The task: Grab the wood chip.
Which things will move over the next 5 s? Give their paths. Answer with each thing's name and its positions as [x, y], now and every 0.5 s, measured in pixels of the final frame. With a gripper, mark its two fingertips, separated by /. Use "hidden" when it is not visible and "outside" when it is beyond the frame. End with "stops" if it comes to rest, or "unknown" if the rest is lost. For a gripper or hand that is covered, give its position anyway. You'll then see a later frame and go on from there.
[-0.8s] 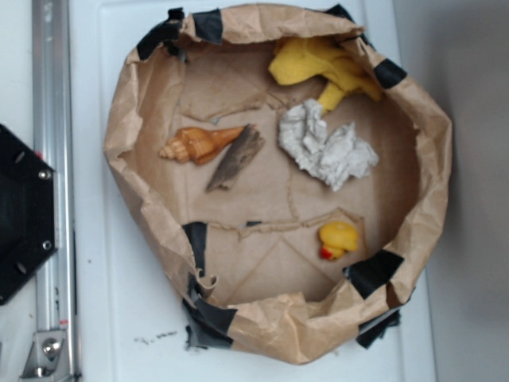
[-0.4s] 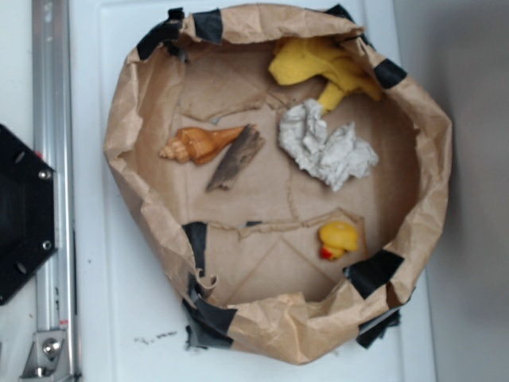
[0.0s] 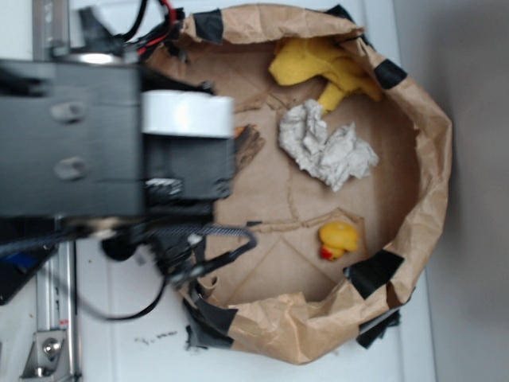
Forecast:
orange spiral seashell: [199, 144] [199, 144] hidden hidden hidden hidden [219, 133] [224, 122] [230, 112] [232, 107] [232, 107]
black robot gripper: [207, 89]/[199, 223] [187, 96]/[209, 202] [229, 111]/[254, 195] [248, 126]/[273, 204] [253, 137]/[278, 210] [239, 142]/[262, 210] [224, 146]/[247, 210] [230, 143]/[250, 194] [236, 140]/[252, 178] [240, 146]/[250, 167] [229, 146]/[239, 168]

